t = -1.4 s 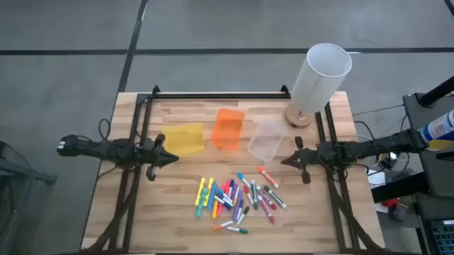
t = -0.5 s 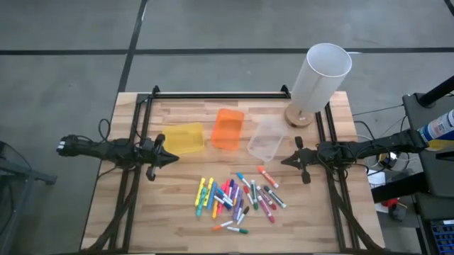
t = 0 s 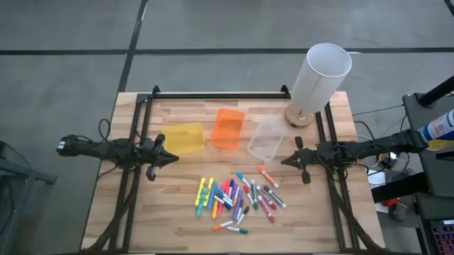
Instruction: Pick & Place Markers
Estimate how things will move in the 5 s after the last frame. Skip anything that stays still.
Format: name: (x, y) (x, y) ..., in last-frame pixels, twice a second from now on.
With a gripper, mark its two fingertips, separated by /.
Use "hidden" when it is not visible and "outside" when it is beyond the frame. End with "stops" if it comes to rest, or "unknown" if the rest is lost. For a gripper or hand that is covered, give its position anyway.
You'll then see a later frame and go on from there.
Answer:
robot's left gripper: (179, 160)/(179, 160) (179, 160)/(179, 160) (179, 160)/(179, 160) (177, 155)/(177, 155) (177, 149)/(177, 149) stops
robot's right gripper: (280, 164)/(280, 163) (280, 164)/(280, 163) (280, 162)/(280, 162) (280, 164)/(280, 164) (272, 173)/(273, 171) (266, 181)/(271, 174) (269, 181)/(274, 174) (269, 182)/(274, 175) (271, 180)/(272, 178) (264, 173)/(266, 171) (264, 152)/(265, 149)

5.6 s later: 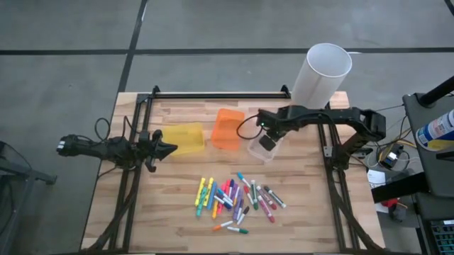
robot's right gripper: (272, 135)/(274, 133) (272, 135)/(273, 133) (272, 137)/(273, 134) (270, 138)/(273, 132) (267, 136)/(271, 130) (266, 155)/(269, 149) (268, 178)/(272, 172) (265, 191)/(268, 186) (269, 196)/(273, 191) stops

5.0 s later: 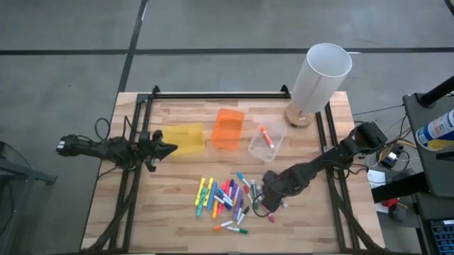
black marker: (275, 197) (276, 196) (275, 182) (272, 160) (270, 141) (271, 133) (273, 130) (274, 133) stops
robot's right gripper: (271, 198)/(274, 193) (274, 197)/(276, 194) (276, 187)/(277, 185) (267, 163)/(268, 161) (266, 141)/(267, 139) (266, 136)/(268, 134) (269, 132)/(271, 130) (270, 133)/(273, 131) (266, 132)/(271, 127) (259, 147)/(263, 142) (260, 176)/(263, 171)

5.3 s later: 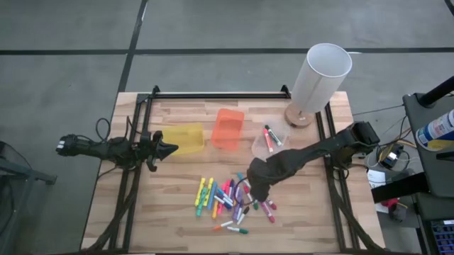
dark red marker: (266, 198) (266, 198) (266, 198) (268, 197) (272, 195) (275, 193) (275, 184) (268, 156) (265, 139) (264, 140) (264, 144)
robot's right gripper: (259, 187)/(264, 180) (261, 192)/(267, 185) (262, 194)/(267, 188) (258, 198)/(263, 192) (262, 194)/(264, 190) (265, 190)/(266, 187) (263, 182)/(264, 179) (256, 153)/(257, 150) (258, 132)/(260, 129) (258, 136)/(260, 135) (258, 138)/(261, 135)

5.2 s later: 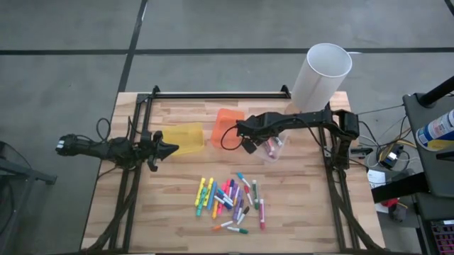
magenta marker: (262, 214) (262, 214) (262, 214) (262, 214) (262, 214) (262, 214) (265, 211) (270, 203) (273, 176) (268, 149) (269, 139)
robot's left gripper: (179, 149)/(179, 149) (179, 149)/(179, 149) (169, 136)/(169, 136) (146, 125)/(146, 125) (148, 133)/(148, 133) stops
robot's right gripper: (258, 138)/(261, 135) (259, 150)/(263, 147) (262, 184)/(268, 179) (253, 205)/(261, 202) (255, 215)/(263, 213) (257, 220)/(266, 218) (262, 217)/(267, 216) (269, 210)/(271, 210) (270, 178)/(273, 178) (266, 153)/(269, 152) (267, 141)/(270, 140)

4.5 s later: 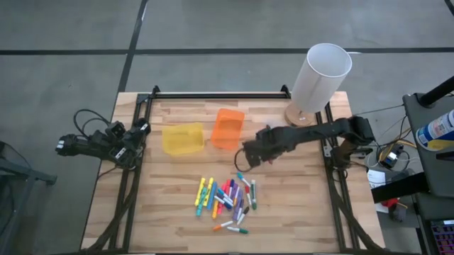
magenta marker: (267, 150) (269, 139) (270, 141) (270, 143) (270, 145) (269, 146) (268, 147) hidden (268, 147) stops
robot's right gripper: (266, 154)/(269, 153) (267, 141)/(270, 140) (268, 143)/(271, 142) (271, 146)/(273, 145) (271, 147)/(274, 146) (265, 144)/(271, 142) (254, 151)/(259, 150) (234, 168)/(239, 167) (238, 184)/(242, 183) (247, 194)/(252, 192) (251, 190)/(256, 188)

